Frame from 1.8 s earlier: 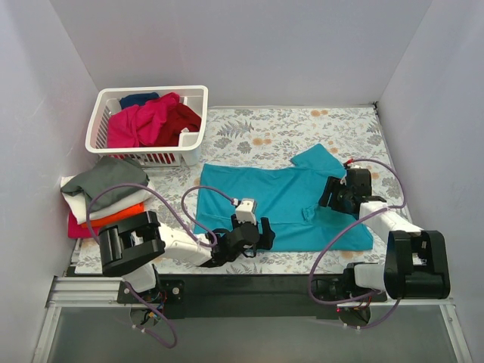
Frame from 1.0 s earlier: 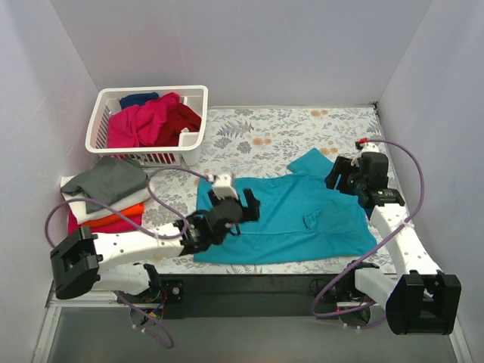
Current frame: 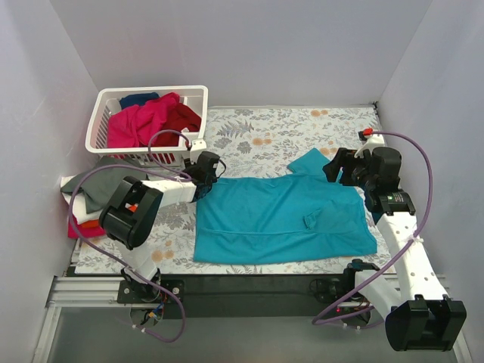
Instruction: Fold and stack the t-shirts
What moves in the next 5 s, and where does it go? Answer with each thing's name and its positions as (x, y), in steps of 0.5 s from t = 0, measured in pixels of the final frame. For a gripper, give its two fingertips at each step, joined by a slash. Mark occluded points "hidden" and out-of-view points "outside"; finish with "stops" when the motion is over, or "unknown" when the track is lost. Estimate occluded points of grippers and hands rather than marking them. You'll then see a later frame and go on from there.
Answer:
teal t-shirt: (285, 216) (285, 216) (285, 216) (285, 216) (285, 216) (285, 215) (285, 215) (285, 217) (284, 220) (283, 228) (283, 228)
robot's left gripper: (195, 175)/(207, 173) (198, 177)/(203, 176) (199, 178)/(202, 177) (200, 178)/(203, 178) (200, 178)/(203, 178) (200, 178)/(203, 178) (201, 177)/(204, 176) (199, 178)/(202, 177) (194, 185)/(197, 184) (194, 197)/(197, 197) (199, 207)/(202, 206)
robot's right gripper: (325, 167)/(342, 167) (323, 169)/(341, 171) (321, 147)/(337, 149) (315, 146)/(328, 146) (312, 151)/(323, 150) (314, 151)/(317, 151) (313, 156)/(315, 156) (315, 165)/(317, 165) (322, 174)/(324, 174) (332, 190)/(334, 189) (330, 195)/(332, 195)

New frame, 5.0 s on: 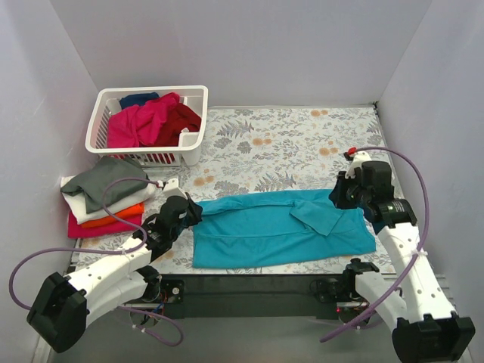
robot's left gripper: (199, 208)/(202, 207) (199, 211)/(202, 210) (200, 212)/(203, 211) (201, 213)/(204, 213) (201, 214)/(204, 213) (201, 214)/(204, 214) (202, 216)/(205, 216) (201, 223)/(204, 222) (199, 225)/(202, 224) (192, 227)/(209, 219) (210, 205)/(231, 200)
robot's right gripper: (328, 196)/(331, 196) (310, 217)/(323, 217) (306, 218)/(321, 218) (300, 221)/(314, 220) (303, 222)/(311, 221) (307, 219)/(310, 219) (311, 212)/(313, 212) (320, 214)/(323, 214) (326, 223)/(328, 222) (319, 231)/(332, 228) (313, 207)/(332, 207)

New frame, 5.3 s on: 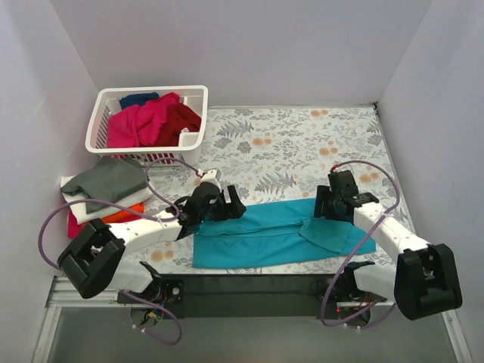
teal t-shirt: (283, 233) (282, 220) (281, 205) (281, 207) (281, 205) (281, 203) (280, 196) (280, 190) stops
robot's left gripper: (225, 211)/(245, 208) (221, 231)/(240, 229) (233, 244)/(249, 243) (257, 241)/(274, 243) (257, 240)/(276, 243) (257, 250)/(276, 254) (272, 254)/(290, 258) (282, 248)/(301, 253) (277, 232)/(297, 239) (240, 238)/(264, 240) (233, 249)/(252, 250)
robot's right gripper: (317, 213)/(334, 216) (311, 192)/(327, 194) (290, 152)/(302, 153) (282, 137)/(295, 136) (291, 164)/(305, 163) (289, 174)/(302, 173) (280, 159)/(292, 158) (275, 151)/(286, 149) (289, 159)/(302, 156) (297, 189)/(312, 186) (293, 232)/(307, 230)

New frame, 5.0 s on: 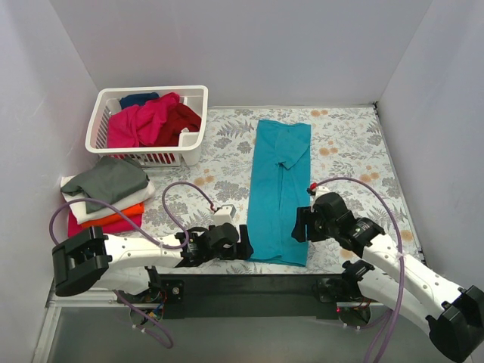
teal t-shirt: (279, 192) (279, 192) (279, 192) (279, 192) (279, 193) (280, 204) (281, 197) (281, 188) (282, 180) (282, 177) (283, 174)
robot's left gripper: (233, 249)/(252, 250) (238, 250)/(253, 250) (242, 254)/(253, 254) (245, 256)/(250, 256) (247, 258)/(250, 258) (247, 269)/(250, 270) (251, 251)/(254, 251) (257, 218)/(260, 218) (259, 197)/(262, 198) (258, 184)/(261, 184) (258, 181)/(261, 181)
robot's right gripper: (293, 233)/(306, 232) (293, 253)/(307, 253) (295, 260)/(308, 260) (298, 261)/(306, 261) (298, 261)/(300, 261) (297, 275)/(300, 274) (295, 254)/(297, 253) (300, 227)/(303, 227) (303, 204)/(305, 203) (303, 191)/(305, 191) (304, 189)/(306, 189)

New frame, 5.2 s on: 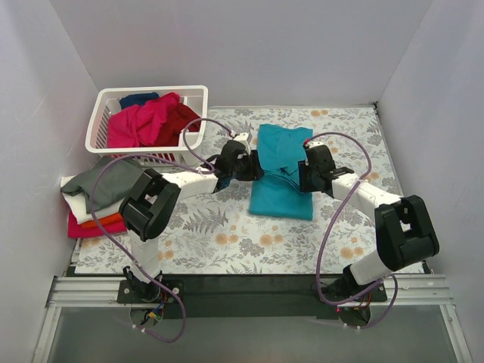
teal t-shirt: (283, 172) (283, 172) (283, 172) (283, 172) (283, 172) (280, 177) (277, 182) (274, 188) (268, 205) (262, 224) (260, 225)
robot's left gripper: (253, 173)/(263, 173) (256, 175)/(274, 177) (254, 200)/(272, 202) (240, 208)/(259, 208) (243, 209)/(257, 209) (249, 209)/(257, 209) (256, 212)/(259, 211) (248, 224)/(251, 225) (245, 249)/(248, 250) (243, 269)/(245, 270) (241, 263)/(243, 263)
robot's right gripper: (302, 186)/(311, 185) (296, 176)/(311, 174) (295, 196)/(309, 194) (302, 207)/(317, 206) (303, 218)/(317, 217) (305, 217)/(310, 217) (305, 217)/(307, 217) (298, 228)/(300, 228) (294, 250)/(296, 249) (297, 265)/(298, 264) (297, 251)/(299, 250)

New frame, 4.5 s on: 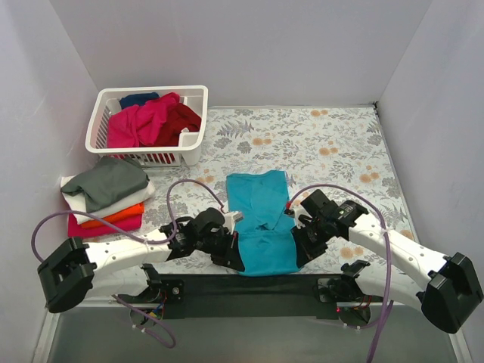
teal t-shirt: (262, 224) (260, 225) (259, 214) (258, 210) (258, 206) (257, 203) (257, 197) (257, 194) stops
robot's left gripper: (243, 269)/(245, 270) (241, 262)/(243, 263) (236, 237)/(238, 237) (233, 225)/(236, 225) (228, 209)/(230, 209) (227, 199)/(230, 198) (227, 193)/(229, 192) (220, 178)/(233, 174) (213, 174)/(232, 167) (208, 197)/(227, 190) (208, 206)/(226, 199)
robot's right gripper: (297, 265)/(298, 264) (297, 251)/(299, 250) (296, 226)/(298, 225) (289, 208)/(291, 207) (287, 200)/(289, 199) (286, 192)/(288, 192) (283, 187)/(285, 186) (280, 178)/(292, 175) (277, 171)/(294, 166) (253, 191)/(262, 188) (249, 173)/(259, 170)

